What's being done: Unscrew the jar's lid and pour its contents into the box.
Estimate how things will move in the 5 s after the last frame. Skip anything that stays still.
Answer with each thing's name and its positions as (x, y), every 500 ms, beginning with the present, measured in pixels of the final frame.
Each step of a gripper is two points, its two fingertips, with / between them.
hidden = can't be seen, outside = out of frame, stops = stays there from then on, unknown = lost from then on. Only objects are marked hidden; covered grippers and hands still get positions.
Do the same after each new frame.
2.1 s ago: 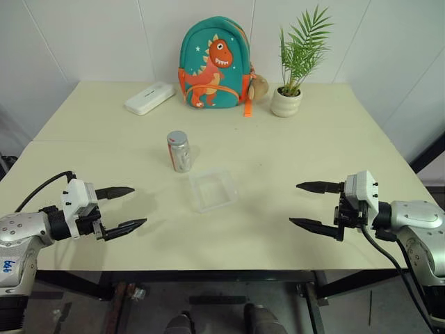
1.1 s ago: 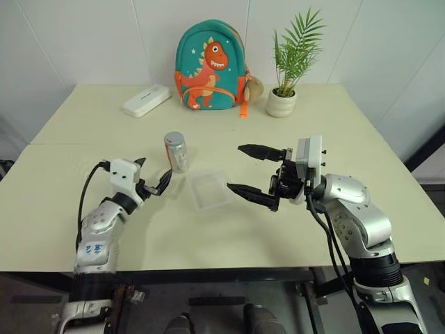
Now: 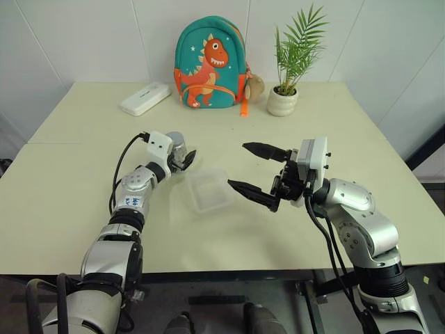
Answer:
silver can-shaped jar: (177, 153) (172, 139) (183, 145) (205, 166) (208, 167) (209, 171) (214, 184) (211, 184) (205, 177) stops
grey lid with red arrow: (175, 139) (169, 126) (180, 129) (203, 146) (206, 148) (207, 153) (213, 164) (211, 163) (204, 155) stops
left gripper: (169, 141)/(196, 150) (169, 132)/(187, 139) (184, 138)/(199, 150) (209, 158)/(218, 175) (212, 159)/(221, 175) (214, 161)/(224, 178) (221, 173)/(229, 195) (221, 173)/(228, 196) (216, 166)/(222, 186) stops
right gripper: (242, 145)/(227, 181) (243, 145)/(228, 179) (228, 140)/(211, 171) (208, 132)/(188, 161) (209, 133)/(189, 157) (204, 139)/(193, 159) (203, 151)/(203, 176) (207, 148)/(208, 180) (205, 135)/(199, 172) (189, 128)/(177, 163) (204, 128)/(194, 161)

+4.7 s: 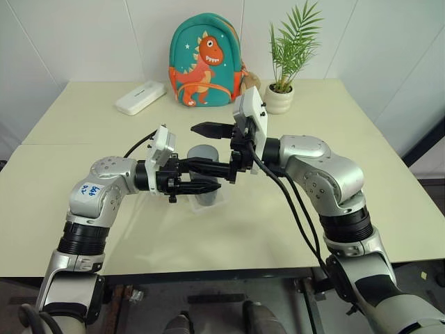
silver can-shaped jar: (204, 177) (202, 176) (202, 177) (202, 177) (201, 177) (201, 177) (201, 177) (201, 178) (200, 178) (197, 175) (194, 172)
grey lid with red arrow: (203, 157) (201, 155) (201, 155) (201, 155) (201, 155) (200, 155) (200, 156) (200, 157) (205, 158) (230, 164) (255, 169)
left gripper: (215, 166)/(222, 186) (213, 166)/(220, 184) (212, 166)/(219, 184) (212, 167)/(219, 185) (212, 166)/(219, 185) (211, 166)/(218, 184) (211, 167)/(217, 185) (211, 167)/(217, 186) (210, 167)/(216, 185) (207, 165)/(213, 182) (203, 162)/(210, 179)
right gripper: (191, 129)/(179, 162) (213, 127)/(204, 160) (230, 120)/(222, 149) (210, 127)/(200, 156) (198, 135)/(188, 164) (205, 136)/(195, 165) (209, 132)/(199, 159) (209, 132)/(200, 155) (206, 140)/(197, 162) (230, 149)/(221, 167) (254, 159)/(244, 172)

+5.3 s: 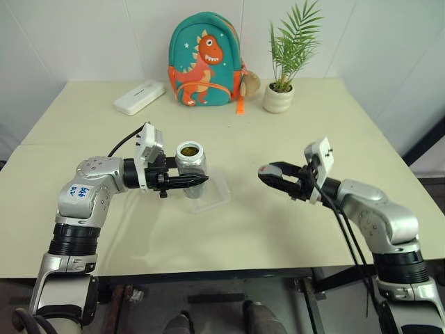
silver can-shaped jar: (192, 170) (186, 159) (180, 148) (175, 136) (187, 120) (191, 143) (181, 125) hidden (96, 160) (86, 170) (78, 173)
grey lid with red arrow: (270, 173) (275, 180) (277, 188) (280, 197) stops
small brown pellet: hidden hidden hidden hidden hidden (203, 190) (207, 201) stops
left gripper: (201, 161)/(209, 177) (193, 150)/(202, 166) (185, 140)/(195, 154) (177, 129)/(188, 143) (179, 126)/(197, 106) (195, 141)/(207, 140) (181, 127)/(194, 117) (104, 131)/(122, 137) (88, 154)/(108, 156) (72, 171)/(96, 171) (56, 195)/(93, 206)
right gripper: (268, 164)/(258, 175) (270, 166)/(259, 181) (270, 167)/(258, 188) (270, 168)/(257, 195) (275, 172)/(260, 195) (273, 168)/(257, 190) (271, 170)/(255, 192) (263, 167)/(250, 196) (253, 162)/(242, 195) (251, 165)/(242, 198) (267, 171)/(259, 202)

